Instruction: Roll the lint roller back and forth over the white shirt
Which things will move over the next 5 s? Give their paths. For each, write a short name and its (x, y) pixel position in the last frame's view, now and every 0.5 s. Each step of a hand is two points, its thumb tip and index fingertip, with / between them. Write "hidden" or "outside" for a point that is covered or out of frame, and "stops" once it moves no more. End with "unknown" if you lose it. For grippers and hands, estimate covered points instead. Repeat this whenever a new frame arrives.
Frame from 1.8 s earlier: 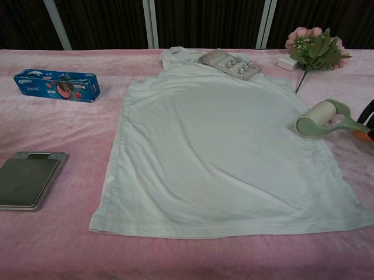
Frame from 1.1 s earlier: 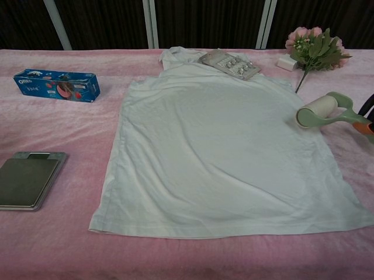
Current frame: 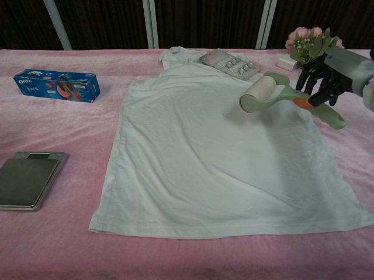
green lint roller: (282, 97) (266, 110) (249, 111) (228, 107) (208, 104) (212, 108) (232, 112) (254, 116) (293, 125) (287, 123) (264, 121)
right robot hand: (295, 101)/(297, 92) (276, 113)/(278, 104) (259, 114)/(260, 105) (237, 109)/(238, 100) (215, 106)/(217, 97) (220, 111)/(223, 102) (241, 115)/(243, 106) (265, 119)/(266, 109) (304, 128)/(304, 118) (298, 125)/(297, 116) (274, 123)/(274, 114)

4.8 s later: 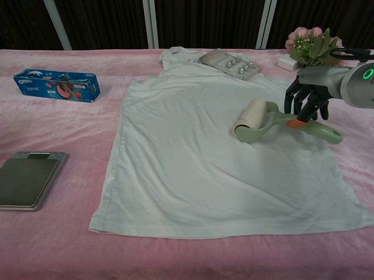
green lint roller: (278, 122) (244, 120) (216, 116) (188, 116) (202, 116) (226, 119) (260, 118) (297, 127) (331, 131) (340, 103) (365, 95)
right robot hand: (288, 124)/(288, 114) (255, 122)/(255, 113) (224, 116)/(224, 107) (197, 118)/(199, 108) (213, 118)/(213, 108) (238, 124)/(238, 114) (273, 122)/(272, 112) (311, 131)/(309, 121) (349, 133)/(345, 123) (362, 108)/(362, 99) outside

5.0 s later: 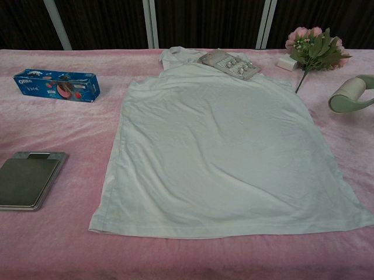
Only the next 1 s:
green lint roller: (365, 95) (362, 114) (361, 118)

